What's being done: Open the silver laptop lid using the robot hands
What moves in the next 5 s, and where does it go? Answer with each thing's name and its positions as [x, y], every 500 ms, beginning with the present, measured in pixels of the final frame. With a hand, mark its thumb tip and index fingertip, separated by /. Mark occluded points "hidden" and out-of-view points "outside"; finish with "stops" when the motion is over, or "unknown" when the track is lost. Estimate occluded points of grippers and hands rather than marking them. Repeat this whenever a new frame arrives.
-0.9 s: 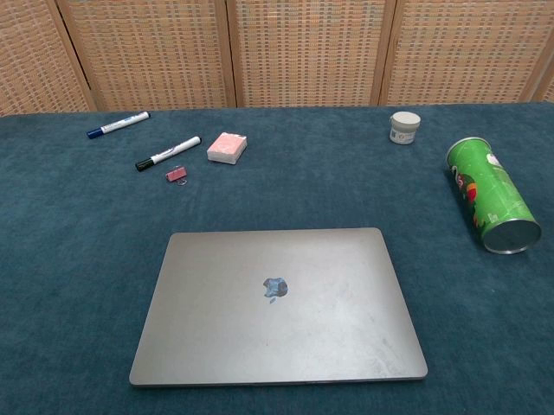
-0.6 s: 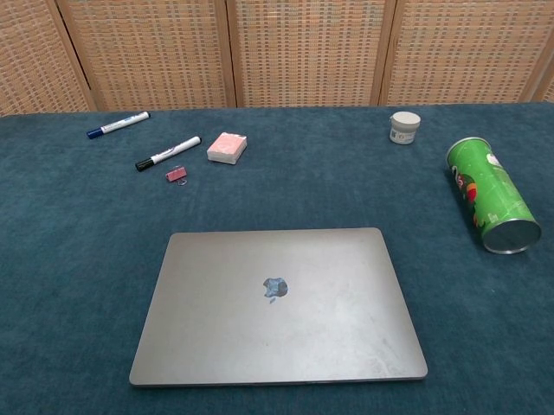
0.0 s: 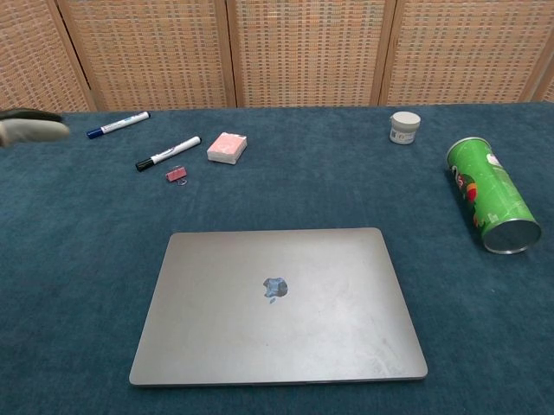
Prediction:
silver laptop: [278, 307] [278, 307] [278, 307] [278, 307] [287, 297] [290, 273] [295, 251] [293, 246] [291, 245] [289, 242] [287, 238]
left robot hand: [0, 246]/[68, 131] [186, 393]/[299, 273] [240, 400]/[346, 297] [264, 398]/[367, 303] [285, 366]/[364, 297] [286, 320]/[356, 251] [299, 247]/[357, 172] [293, 227]/[348, 152] [291, 223]/[345, 147] [288, 219]/[341, 144] [277, 208]/[326, 134]
right robot hand: outside outside outside outside outside outside outside [522, 260]/[462, 278] [469, 270]/[410, 279] [441, 285]/[384, 286] [433, 293]/[380, 291]

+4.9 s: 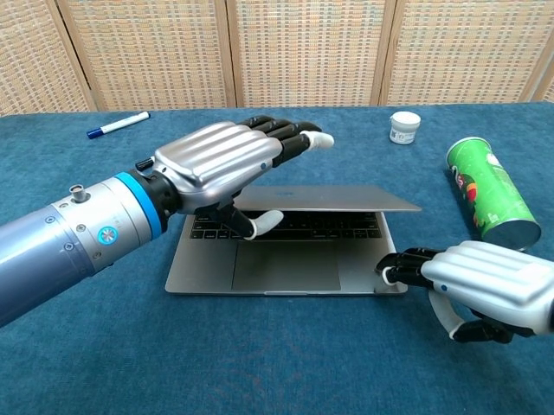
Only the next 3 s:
silver laptop: [287, 239] [287, 230] [287, 199] [287, 185] [287, 176] stops
left robot hand: [281, 215]/[332, 141] [258, 178]/[302, 105] [229, 128]/[263, 61] [225, 93]/[252, 28] [217, 73]/[238, 11] [204, 62]/[222, 9] [197, 40]/[216, 0]
right robot hand: [434, 293]/[380, 291] [433, 292]/[380, 291] [432, 292]/[380, 291] [432, 292]/[380, 291] [434, 291]/[381, 291] [439, 278]/[384, 278] [443, 260]/[385, 259]

